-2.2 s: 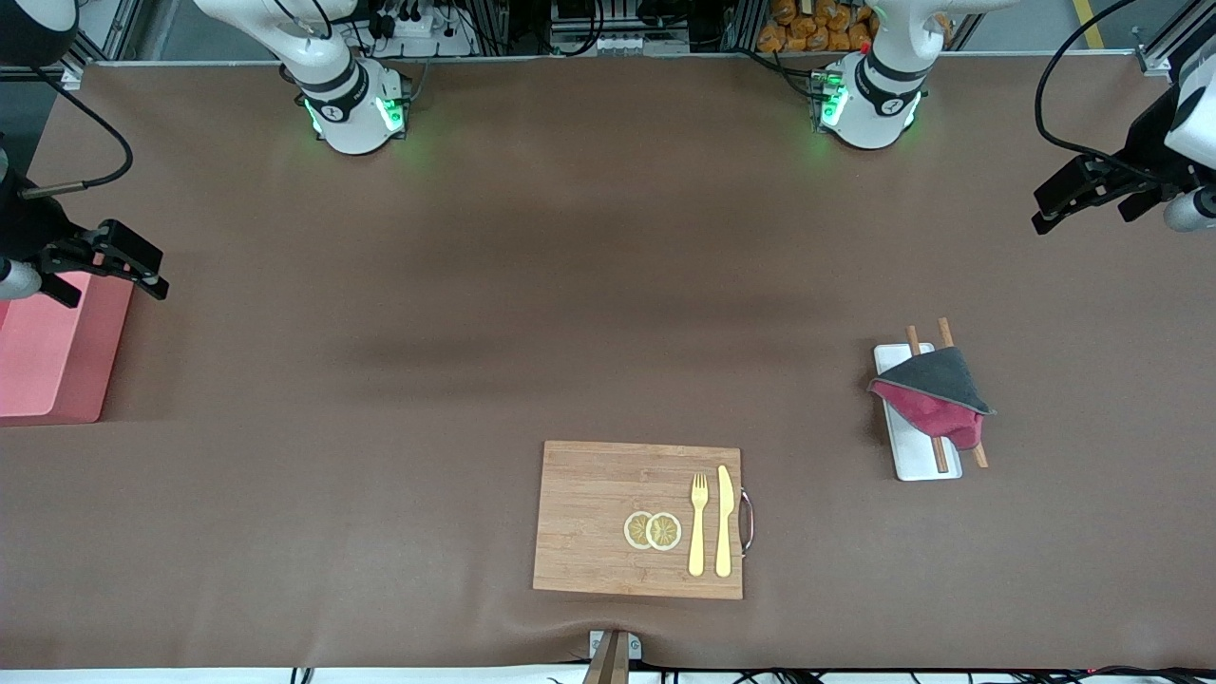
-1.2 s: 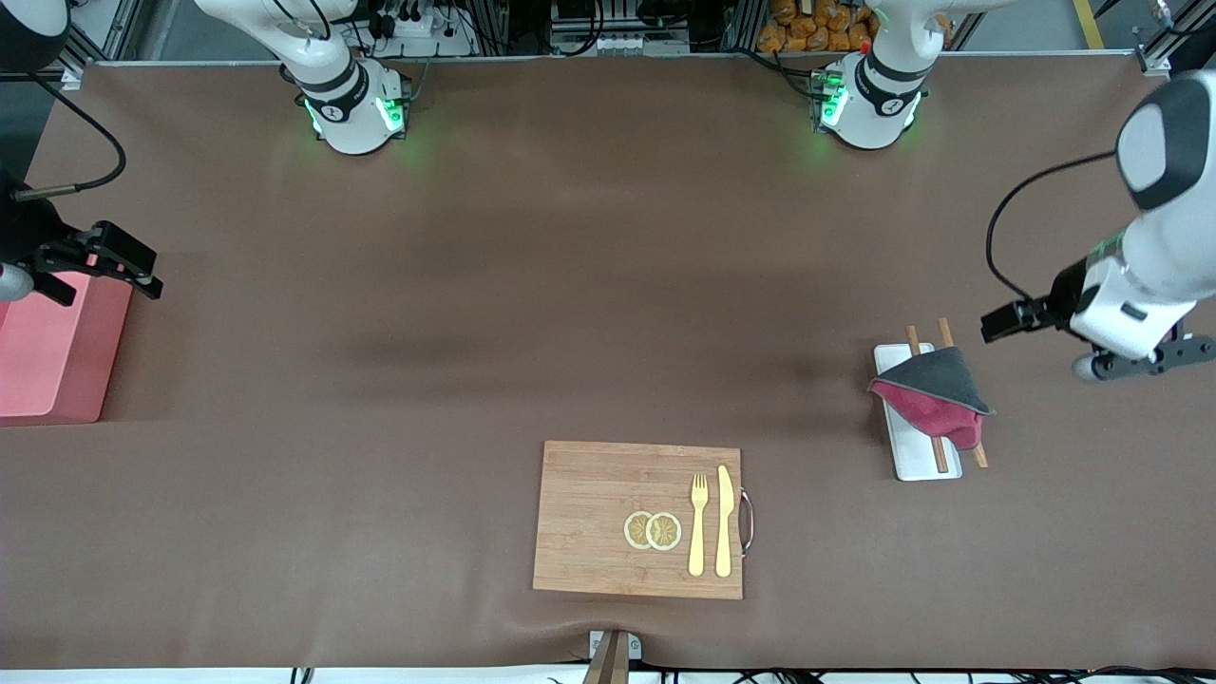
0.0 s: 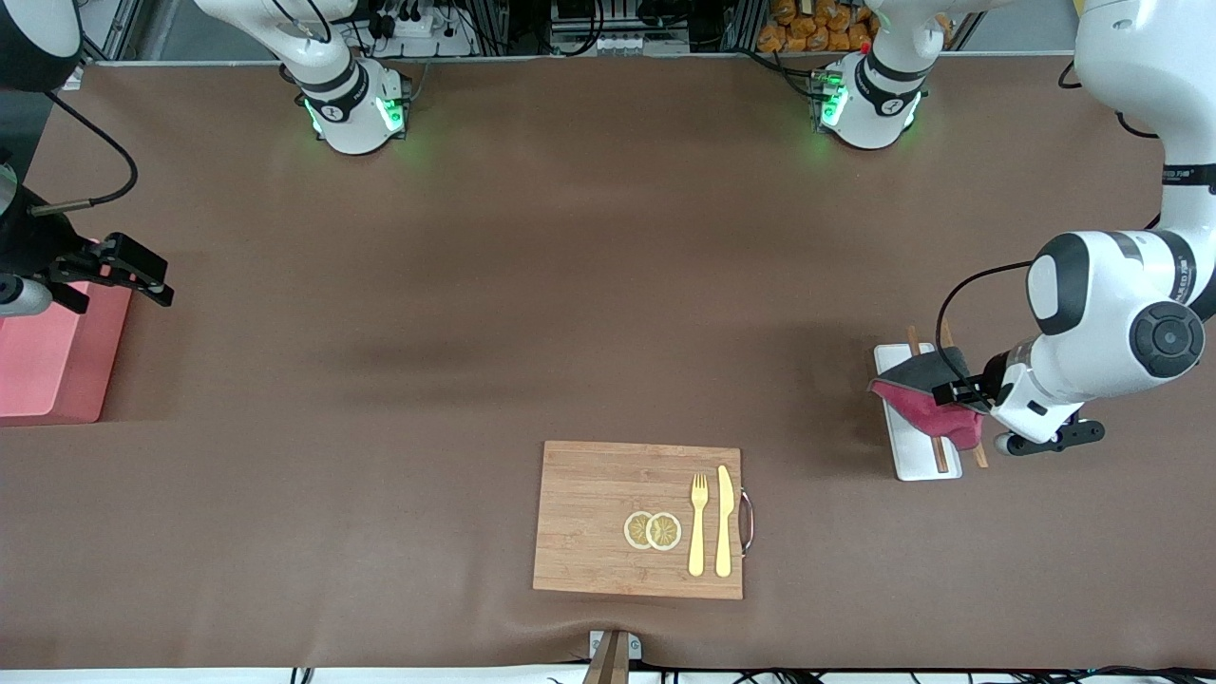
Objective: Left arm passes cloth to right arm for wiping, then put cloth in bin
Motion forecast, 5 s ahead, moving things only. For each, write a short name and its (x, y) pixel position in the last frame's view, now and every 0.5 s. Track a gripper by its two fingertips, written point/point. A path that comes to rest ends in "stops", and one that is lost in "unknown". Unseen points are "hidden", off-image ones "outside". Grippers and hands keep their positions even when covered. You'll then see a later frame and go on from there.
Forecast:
pink and grey cloth: (931, 395) (931, 396) (924, 396) (876, 388) (759, 371) (643, 359) (544, 339) (492, 316) (491, 312) (485, 316) (440, 334)
robot's left gripper: (941, 398)/(984, 390) (949, 400)/(970, 395) (957, 401)/(959, 401) (910, 386)/(912, 385) (770, 356)/(772, 355) (637, 353)/(639, 351) (540, 330)/(541, 328) (480, 305)/(480, 303) (473, 305)/(474, 303) (473, 307)/(474, 305) (485, 320)/(492, 296)
robot's right gripper: (89, 306)/(167, 299) (89, 306)/(167, 299) (88, 306)/(166, 299) (89, 306)/(167, 299) (92, 309)/(169, 302) (146, 280)/(213, 292) (295, 232)/(337, 272) (400, 270)/(423, 327) (467, 287)/(482, 335) (488, 307)/(490, 312) (461, 321)/(464, 325)

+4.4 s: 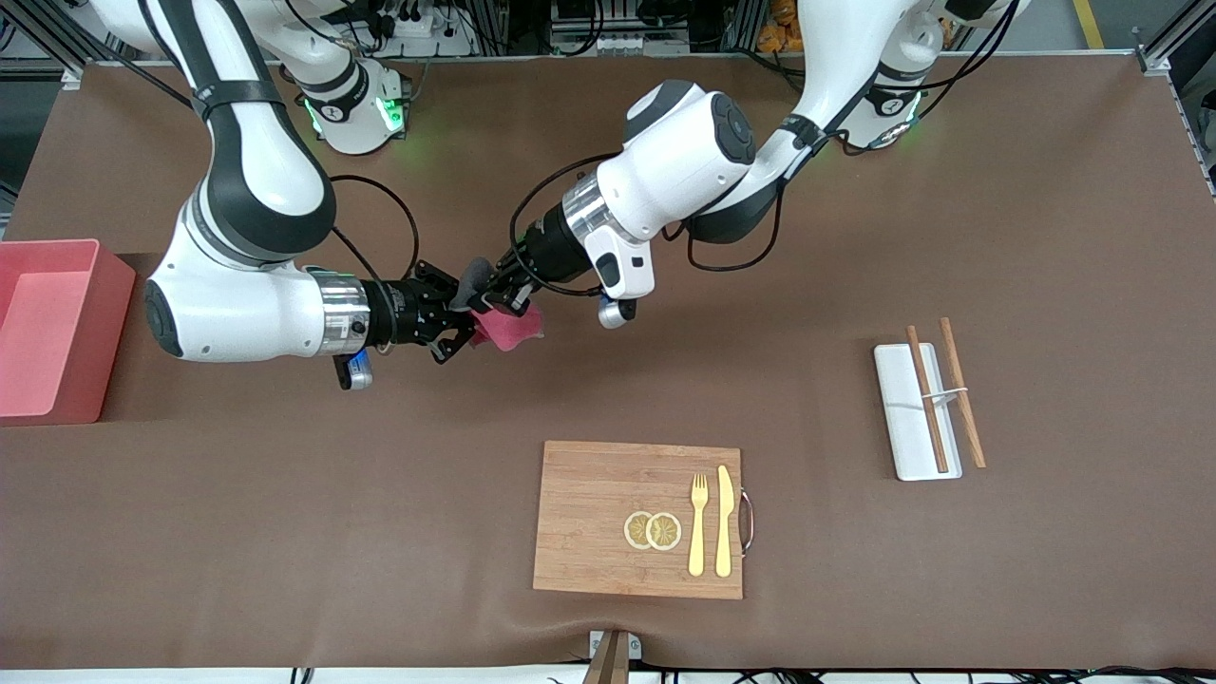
pink and grey cloth: (496, 312) (451, 330) (392, 350) (253, 362) (106, 353) (24, 345) (17, 347) (29, 356) (37, 360) (42, 363) hidden
robot's left gripper: (473, 306)/(474, 305) (476, 317)/(479, 304) (591, 337)/(611, 285) (753, 335)/(800, 295) (868, 322)/(932, 295) (971, 304)/(1045, 287) (1027, 272)/(1108, 257) (1049, 253)/(1128, 241) (1029, 245)/(1107, 234) (1029, 240)/(1109, 228) (1009, 235)/(1089, 225)
robot's right gripper: (489, 304)/(492, 313) (475, 314)/(477, 319) (384, 347)/(387, 350) (229, 375)/(234, 377) (70, 370)/(75, 369) outside outside/(4, 359) (0, 373)/(30, 365) outside/(17, 371) outside/(36, 388) (82, 420)/(138, 405)

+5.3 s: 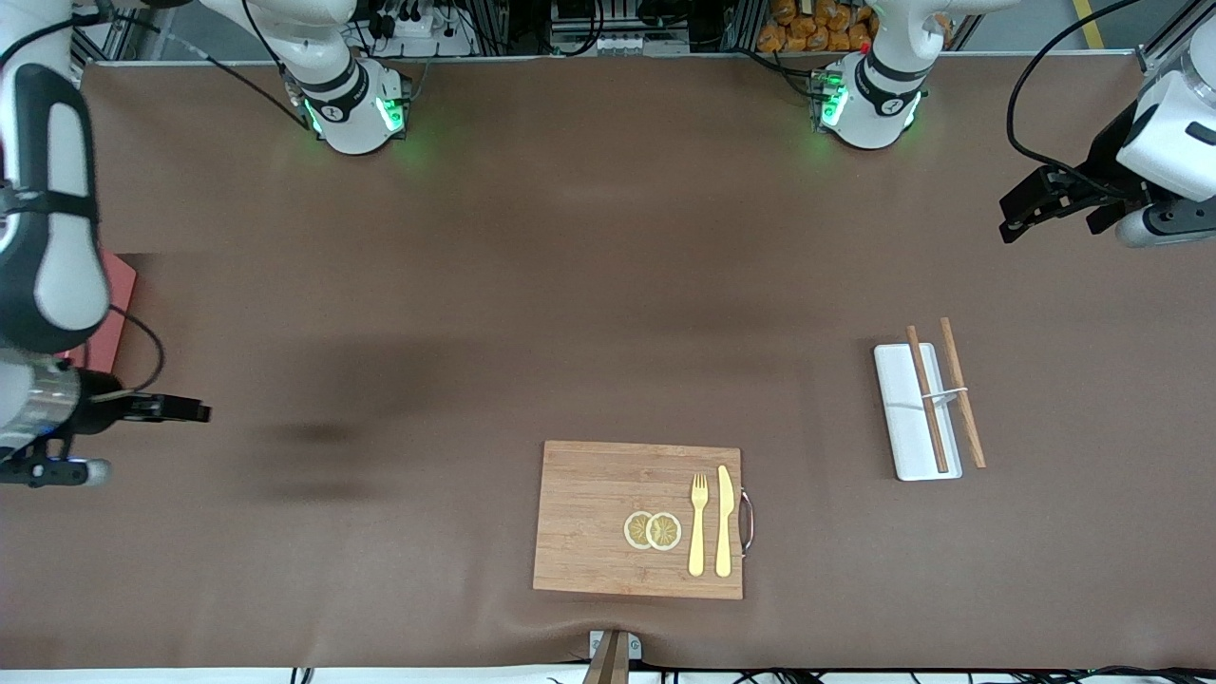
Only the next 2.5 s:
robot's right gripper: (147, 413)/(203, 414) (213, 362)/(272, 374) (128, 312)/(190, 323) (86, 297)/(157, 302) stops

